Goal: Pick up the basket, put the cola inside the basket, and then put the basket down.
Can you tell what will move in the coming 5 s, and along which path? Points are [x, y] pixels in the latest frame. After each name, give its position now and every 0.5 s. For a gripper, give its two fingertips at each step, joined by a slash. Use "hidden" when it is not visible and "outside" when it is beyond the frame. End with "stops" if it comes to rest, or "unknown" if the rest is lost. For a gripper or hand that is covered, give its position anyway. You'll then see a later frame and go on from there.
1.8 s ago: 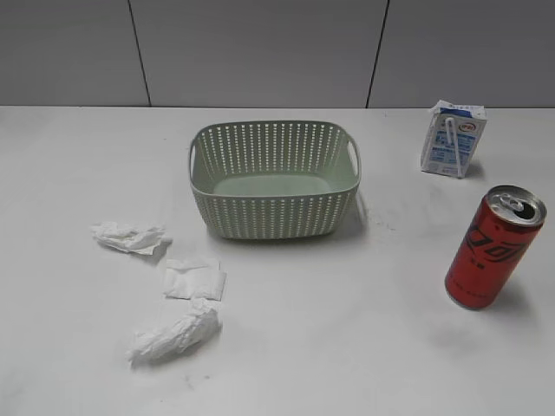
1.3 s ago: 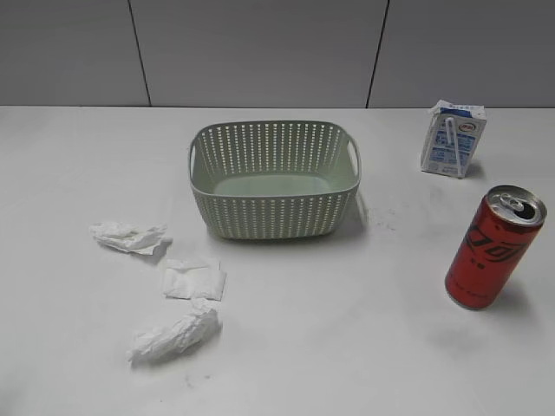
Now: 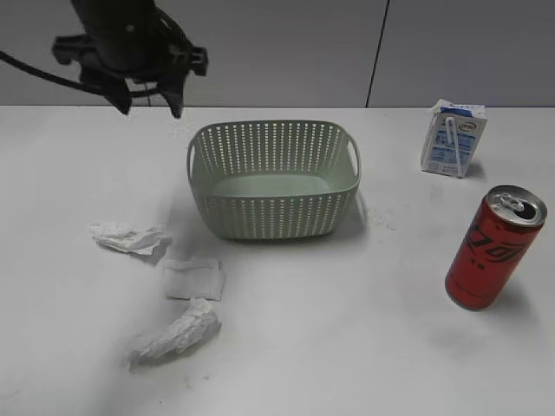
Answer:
green perforated plastic basket: [275, 179] [275, 179] [274, 181] [265, 180] [259, 164] [247, 210] [251, 207] [251, 206] [252, 205] stops
red cola can: [495, 247] [495, 247] [495, 247] [495, 247] [495, 247] [495, 247] [495, 247] [495, 247] [500, 235] [504, 222] [475, 209]
robot's left gripper: [134, 108]/[178, 113] [188, 179]/[226, 178] [204, 183]/[206, 183] [183, 157]/[183, 157] [168, 151]/[168, 151] [157, 210]/[157, 210] [163, 205]/[163, 205] [164, 204]/[164, 204] [166, 201]/[166, 201] [166, 201]/[166, 201] [164, 197]/[164, 197]
robot's right gripper: outside outside outside outside outside outside [532, 187]/outside [490, 193]/outside [472, 227]/[535, 227] [481, 243]/[529, 243] [481, 108]/[532, 110]

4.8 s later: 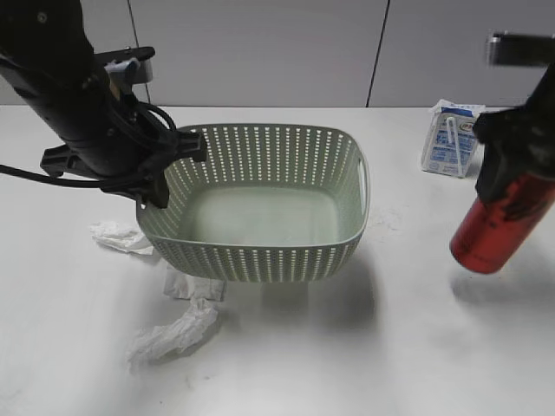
green perforated plastic basket: [254, 202] [257, 201] [261, 200] [261, 202] [258, 200] [251, 179] [267, 157] [270, 173] [261, 172] stops
red cola can: [507, 214] [426, 202] [345, 189] [308, 186] [306, 183] [301, 164] [309, 141] [310, 155] stops
robot's left gripper: [166, 200]/[166, 200] [163, 199]/[163, 199] [175, 196]/[175, 196] [174, 198]/[174, 198] [173, 199]/[173, 199] [158, 172]/[158, 172] [192, 154]/[192, 154] [197, 172]/[204, 171] [119, 140]/[170, 134] outside outside
robot's right gripper: [498, 192]/[549, 192] [388, 46]/[438, 42] [299, 161]/[339, 142] [280, 172]/[325, 142] [307, 81]/[359, 67] outside outside outside outside outside outside

